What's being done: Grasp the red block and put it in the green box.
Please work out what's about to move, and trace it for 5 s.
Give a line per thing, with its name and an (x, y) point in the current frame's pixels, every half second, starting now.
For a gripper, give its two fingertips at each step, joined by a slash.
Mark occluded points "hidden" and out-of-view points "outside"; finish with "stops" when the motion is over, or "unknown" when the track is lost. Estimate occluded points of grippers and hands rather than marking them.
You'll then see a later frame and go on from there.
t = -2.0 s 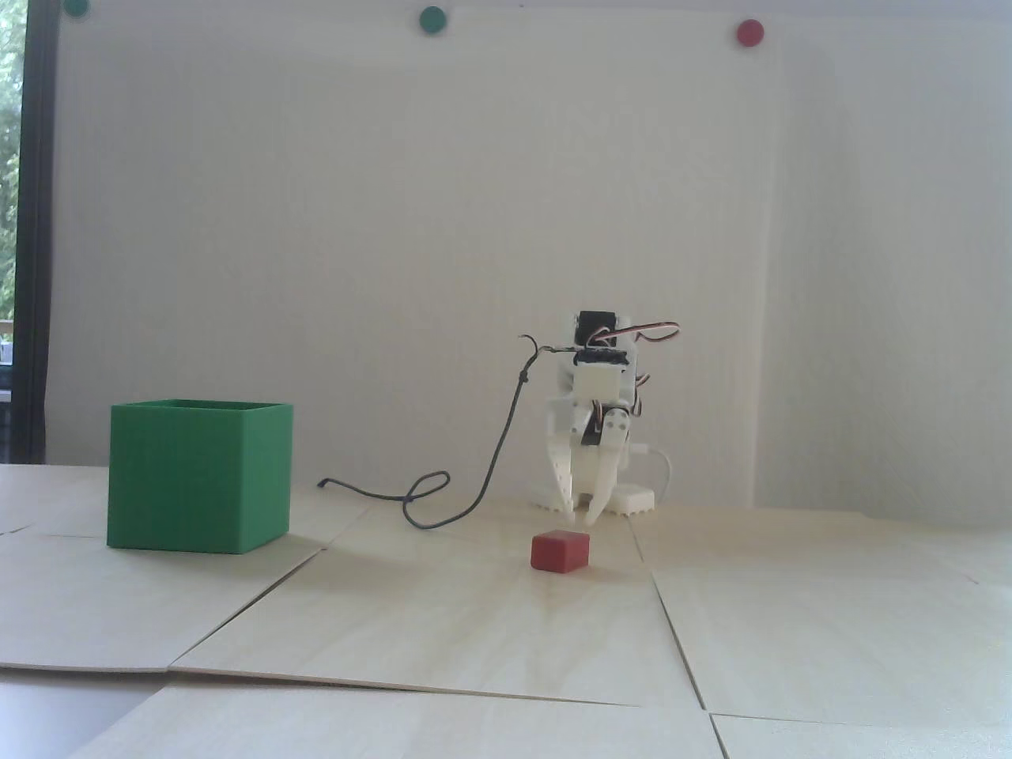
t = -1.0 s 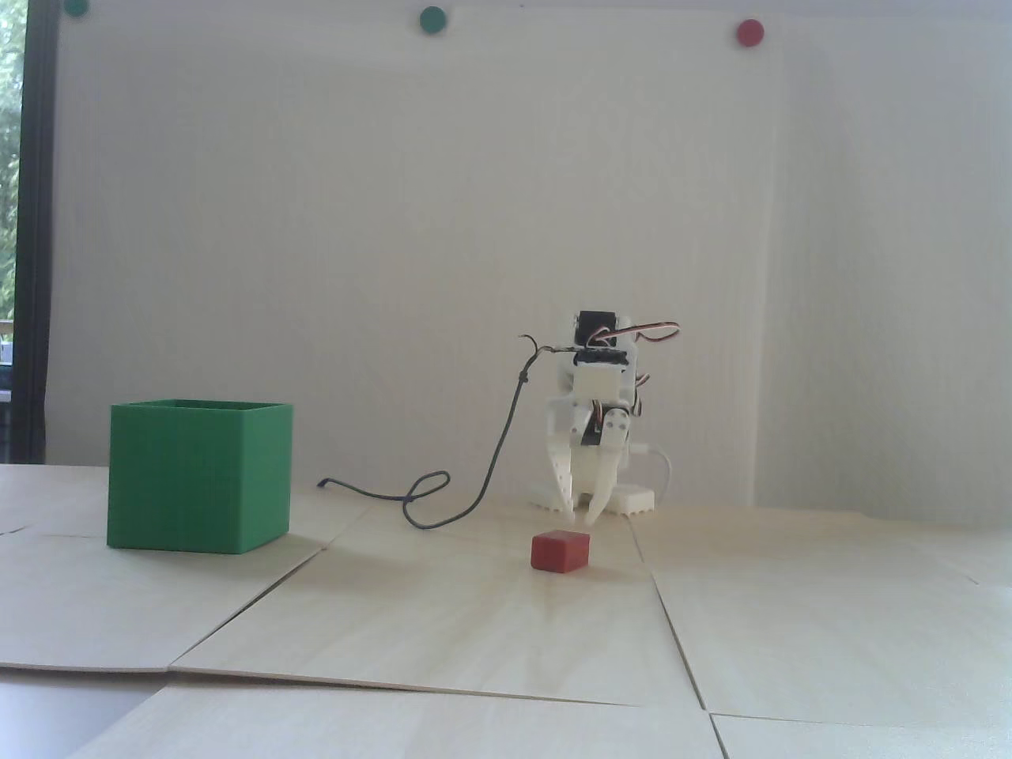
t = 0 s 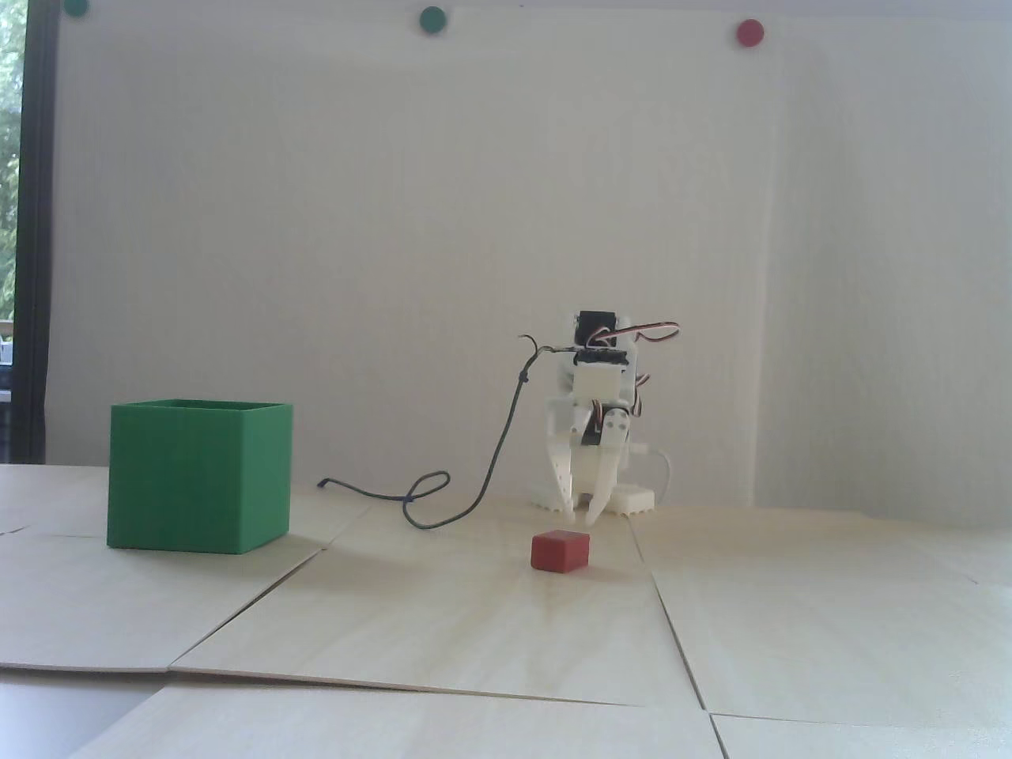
gripper: (580, 506)/(580, 506) (572, 483)/(572, 483) (590, 349)/(590, 349) (565, 382)/(565, 382) (487, 353)/(487, 353) (583, 391)/(583, 391) (592, 434)/(592, 434) (628, 494)/(628, 494) (638, 514)/(638, 514) (578, 520)/(578, 520) (563, 527)/(579, 531)

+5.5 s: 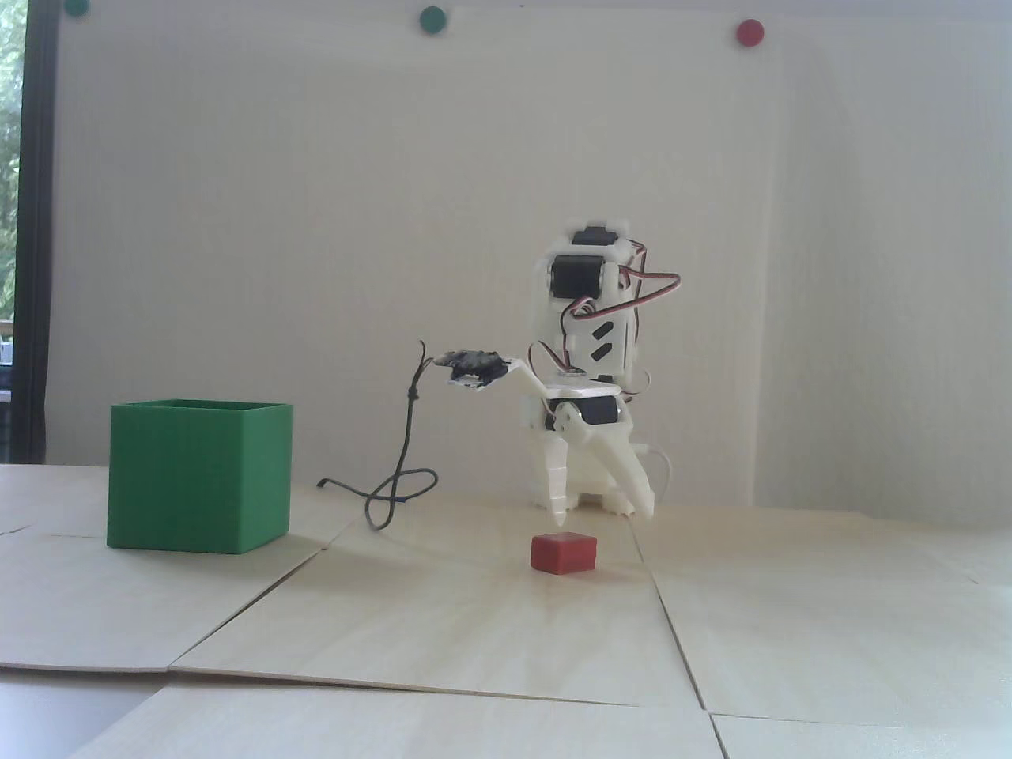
gripper: (567, 524)/(625, 535) (518, 521)/(556, 532) (505, 535)/(537, 550) (532, 505)/(573, 512) (557, 507)/(603, 516) (531, 528)/(568, 541) (530, 536)/(566, 552) (488, 550)/(516, 560) (495, 547)/(524, 561) (463, 542)/(481, 557) (557, 552)/(603, 567)

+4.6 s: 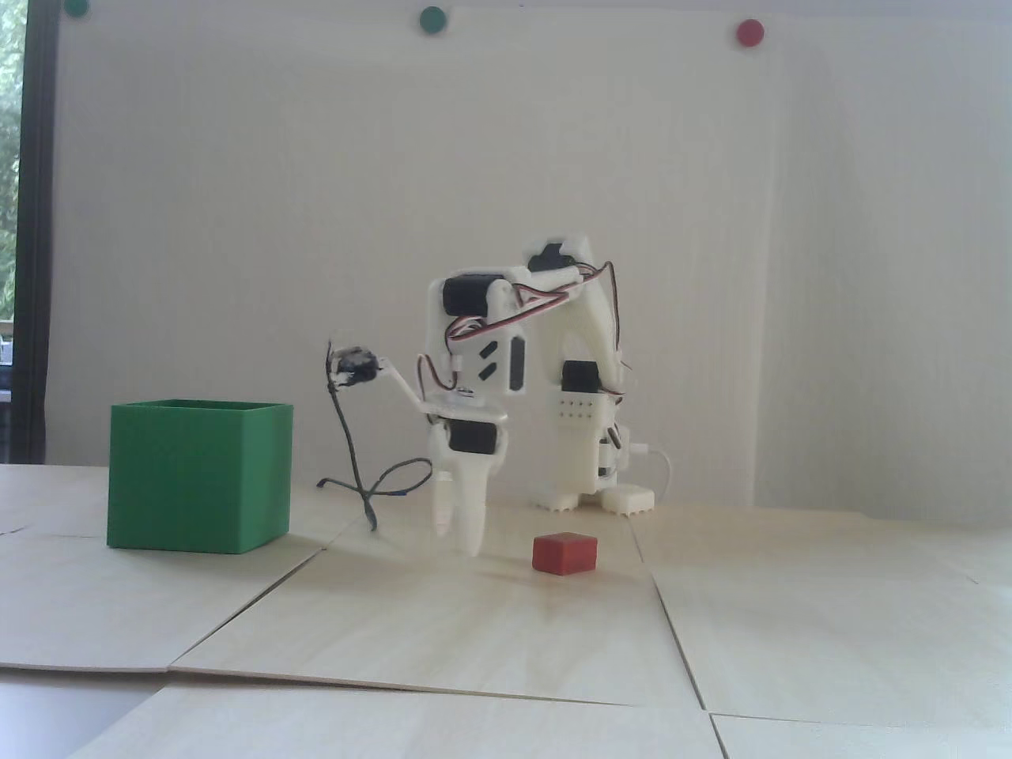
red block: (564, 552) (566, 553) (554, 553) (542, 552) (523, 527) (442, 364) (293, 217) (221, 231) (189, 241) hidden hidden
gripper: (484, 544)/(509, 560) (563, 552)/(610, 568) (564, 554)/(583, 560) (564, 553)/(575, 556) (555, 550)/(563, 553) (466, 381)/(469, 377) (292, 187)/(295, 176) (260, 271)/(264, 266) (198, 258)/(202, 252) (196, 257)/(208, 242) (212, 259)/(212, 259)

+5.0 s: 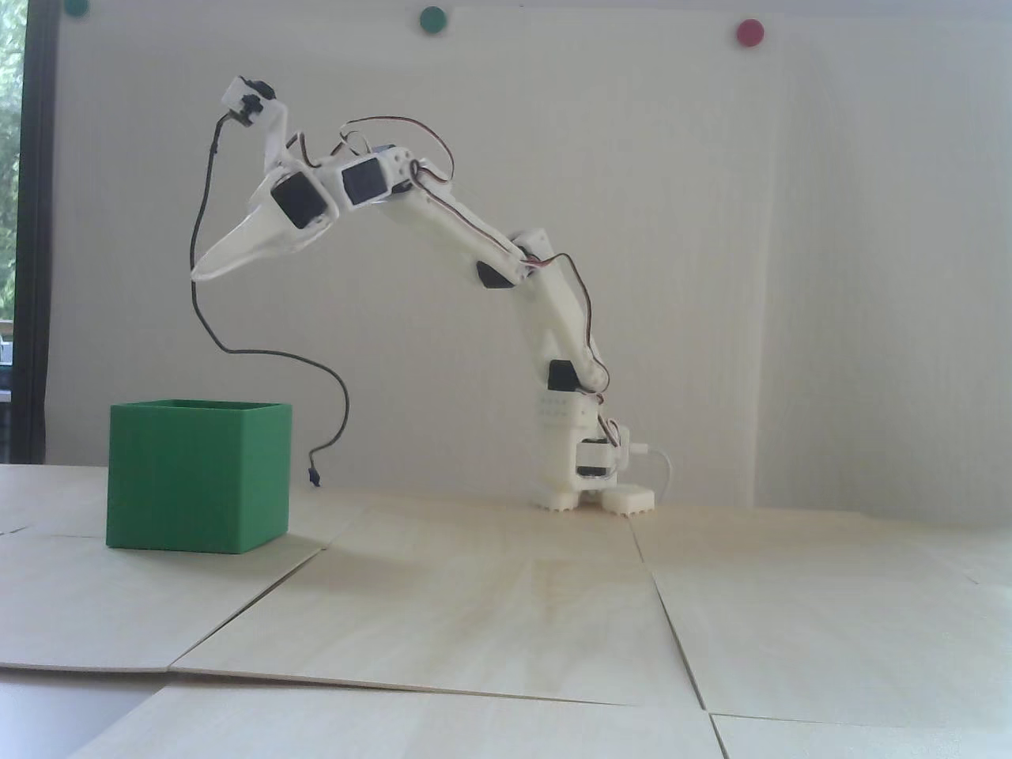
gripper: (212, 259)/(212, 259) (429, 261)/(429, 261) (514, 268)/(514, 268) (670, 438)/(670, 438) (653, 523)/(653, 523) (614, 523)/(614, 523) (613, 512)/(613, 512) (597, 511)/(597, 511) stops

